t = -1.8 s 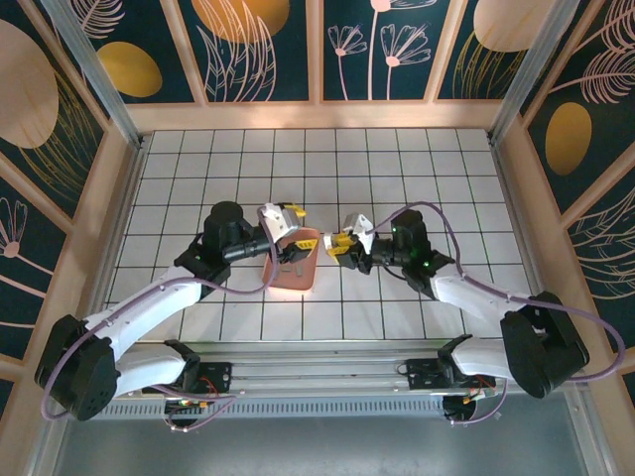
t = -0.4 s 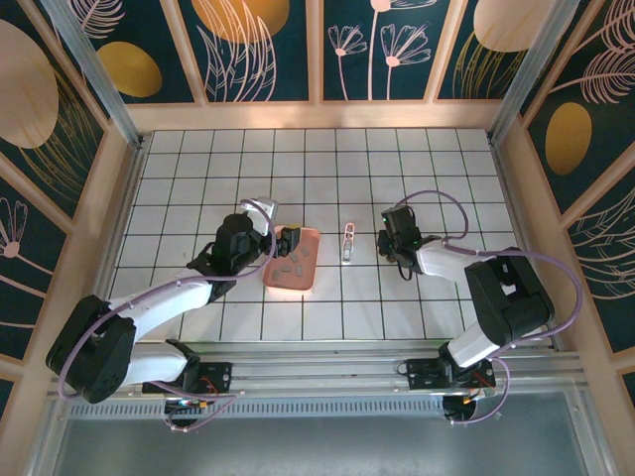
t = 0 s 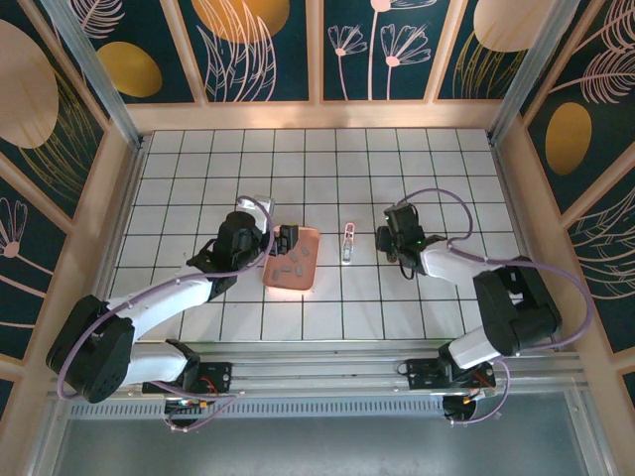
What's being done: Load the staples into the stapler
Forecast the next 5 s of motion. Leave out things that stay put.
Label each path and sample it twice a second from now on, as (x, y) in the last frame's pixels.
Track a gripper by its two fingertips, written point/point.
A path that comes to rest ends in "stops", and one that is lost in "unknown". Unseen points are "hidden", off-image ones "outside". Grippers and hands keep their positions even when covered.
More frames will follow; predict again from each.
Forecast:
metal staple strip: (294, 257) (294, 257) (297, 257) (301, 257) (301, 257) hidden hidden hidden hidden hidden (362, 291)
robot's left gripper: (264, 217)/(293, 224) (256, 247)/(283, 242) (272, 266)/(293, 260) (262, 256)/(285, 247) (232, 248)/(253, 233) (238, 252)/(257, 237) (237, 251)/(257, 236) (235, 251)/(255, 237) (234, 243)/(257, 236) stops
robot's right gripper: (384, 235)/(400, 237) (359, 226)/(374, 228) (354, 231)/(369, 233) (330, 225)/(345, 224) (295, 244)/(307, 240) (295, 254)/(305, 250) (299, 255)/(306, 251) (299, 253)/(303, 251) (317, 245)/(322, 244) (357, 282)/(362, 282) (357, 281)/(367, 281)

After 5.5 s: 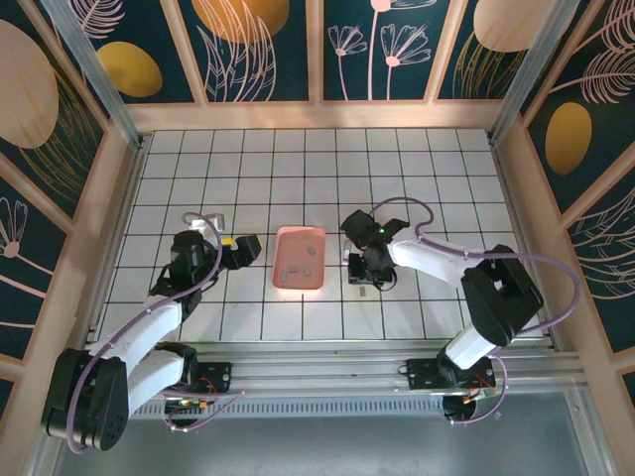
robot's right gripper: (357, 281)/(367, 282) (357, 285)/(366, 285) (359, 286)/(366, 286) (359, 286)/(366, 286) (360, 287)/(366, 287) (362, 277)/(367, 277) (352, 247)/(356, 248) (348, 244)/(352, 245) stops

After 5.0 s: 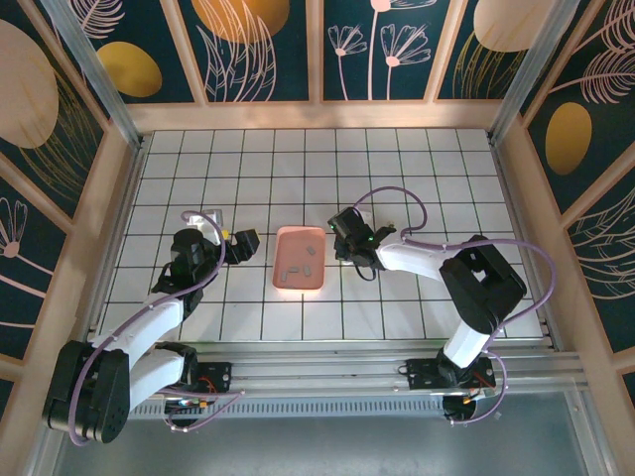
robot's left gripper: (228, 231)/(254, 230) (227, 231)/(254, 230) (227, 231)/(254, 230) (228, 231)/(254, 230) (227, 230)/(254, 229) (227, 230)/(253, 228) (228, 249)/(254, 241) (223, 253)/(247, 241) stops
robot's right gripper: (347, 245)/(351, 246) (345, 247)/(353, 248) (343, 238)/(352, 240) (346, 245)/(352, 246) (348, 250)/(351, 251) (340, 240)/(347, 240) (302, 230)/(313, 227) (300, 241)/(311, 238) (303, 247)/(314, 243) stops

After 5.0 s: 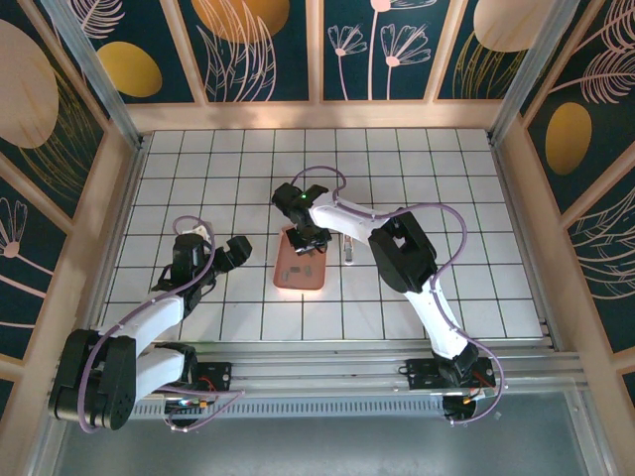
metal staple strip: (311, 252) (310, 251) (310, 250) hidden hidden (392, 291) (392, 291) (392, 291) (392, 291) (392, 289) (392, 283)
robot's left gripper: (222, 254)/(246, 242) (222, 252)/(246, 241) (226, 238)/(250, 234) (257, 230)/(281, 236) (287, 232)/(310, 246) (289, 228)/(312, 243) (288, 228)/(311, 243) (286, 227)/(310, 242) stops
robot's right gripper: (305, 250)/(314, 247) (306, 250)/(310, 249) (309, 240)/(313, 239) (354, 259)/(359, 259) (381, 277)/(386, 277) (389, 286)/(396, 287) stops

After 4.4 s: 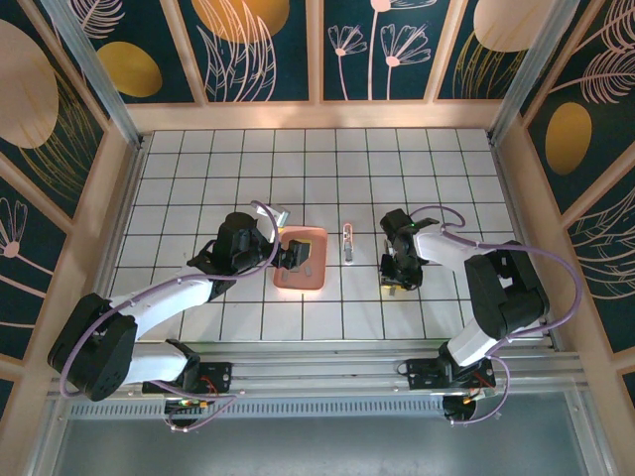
metal staple strip: (392, 291) (392, 284) (393, 274) hidden hidden hidden hidden hidden hidden hidden hidden
robot's left gripper: (285, 227)/(309, 242) (284, 226)/(308, 241) (270, 220)/(299, 230) (264, 217)/(295, 224) stops
robot's right gripper: (389, 285)/(396, 287) (390, 285)/(395, 287) (392, 267)/(396, 268) (392, 247)/(397, 248) stops

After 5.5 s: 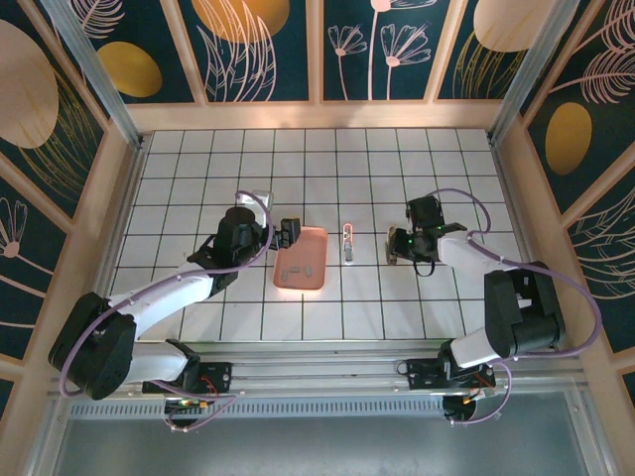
robot's left gripper: (265, 212)/(295, 218) (265, 210)/(296, 216) (271, 208)/(301, 215) (318, 187)/(344, 197) (374, 199)/(396, 212) (389, 210)/(408, 221) (393, 217)/(411, 228) (396, 225)/(412, 235) (396, 234)/(410, 245) (394, 240)/(408, 252) (389, 234)/(405, 247)
robot's right gripper: (394, 247)/(402, 250) (394, 254)/(399, 255) (393, 246)/(402, 248) (405, 253)/(412, 257) (397, 259)/(402, 263) (395, 260)/(400, 265) (396, 262)/(400, 266) (398, 263)/(402, 266) (399, 262)/(403, 265) (399, 262)/(403, 265) (403, 257)/(409, 262)

